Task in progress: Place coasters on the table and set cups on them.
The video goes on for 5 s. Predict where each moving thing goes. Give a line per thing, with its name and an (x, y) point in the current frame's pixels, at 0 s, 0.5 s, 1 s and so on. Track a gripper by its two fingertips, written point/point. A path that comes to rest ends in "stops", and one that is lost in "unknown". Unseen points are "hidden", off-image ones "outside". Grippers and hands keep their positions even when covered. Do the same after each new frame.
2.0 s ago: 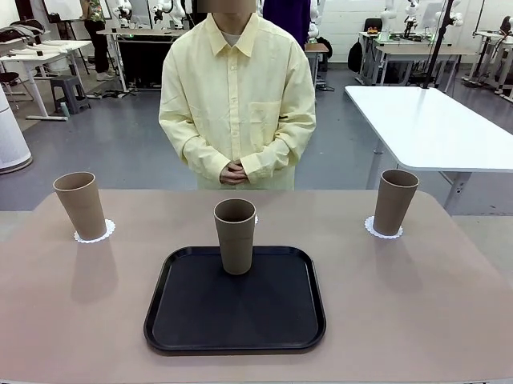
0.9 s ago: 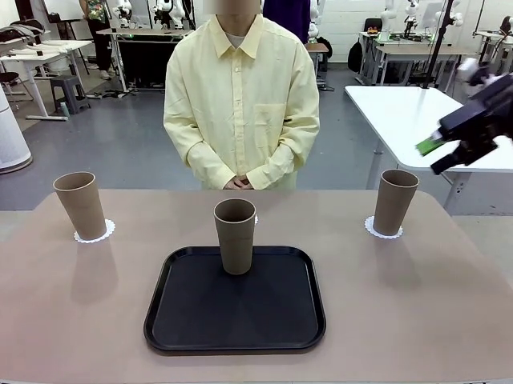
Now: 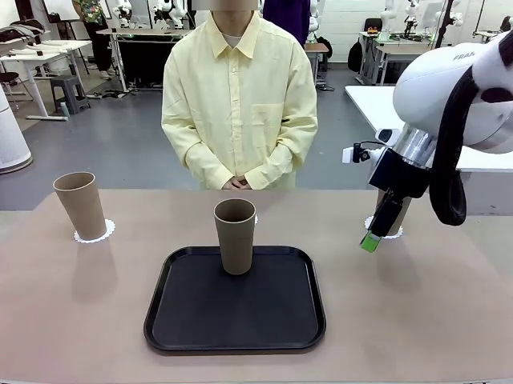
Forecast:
robot's right gripper: (375, 233)/(368, 248) (374, 235)/(368, 250) (373, 235)/(367, 250) (324, 226)/(321, 246) (293, 220)/(293, 243) (293, 220)/(293, 243) (286, 222)/(288, 247) (286, 228)/(293, 256) (284, 231)/(291, 258) (282, 225)/(287, 252) (268, 219)/(270, 243)

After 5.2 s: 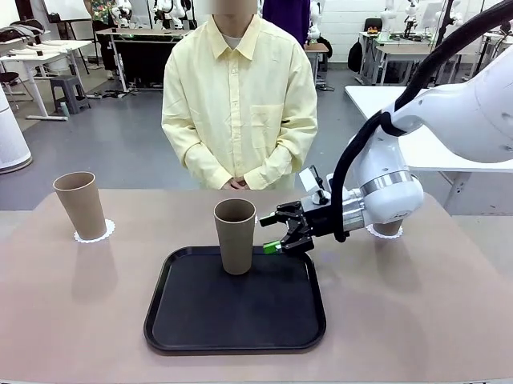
brown cup: (236, 235) (236, 235) (236, 235) (236, 235) (236, 235) (235, 235) (235, 230) (235, 200) (235, 175) (237, 168) (238, 167)
robot's right gripper: (263, 223)/(265, 247) (250, 229)/(252, 253) (248, 231)/(250, 255) (244, 233)/(246, 256) (234, 232)/(236, 256) (224, 245)/(225, 252) (227, 237)/(230, 257) (225, 204)/(225, 221) (231, 181)/(229, 193) (232, 170)/(230, 181) (233, 173)/(231, 184)

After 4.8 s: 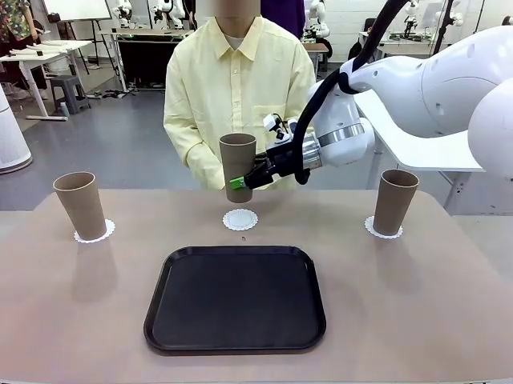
brown cup: (238, 166) (237, 169) (240, 177) (240, 183) (240, 184) (242, 185) (241, 190) (240, 194) stops
robot's right gripper: (235, 173)/(232, 184) (232, 174)/(231, 185) (235, 183)/(236, 198) (232, 188)/(233, 204) (235, 188)/(236, 202) (237, 188)/(237, 201) (236, 193)/(236, 206) (234, 197)/(234, 211) (236, 196)/(237, 212) (237, 199)/(238, 214) (242, 198)/(243, 213)

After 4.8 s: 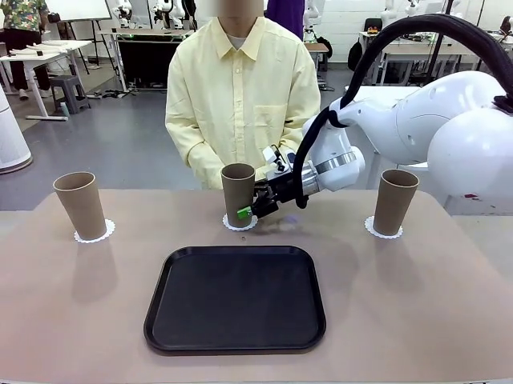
robot's right gripper: (239, 198)/(240, 213) (249, 198)/(250, 213) (269, 197)/(267, 211) (311, 198)/(302, 215) (321, 199)/(309, 216) (321, 200)/(308, 217) (321, 200)/(308, 217) (330, 202)/(315, 217) (382, 223)/(364, 222) (439, 214)/(438, 199) (468, 233)/(472, 213)

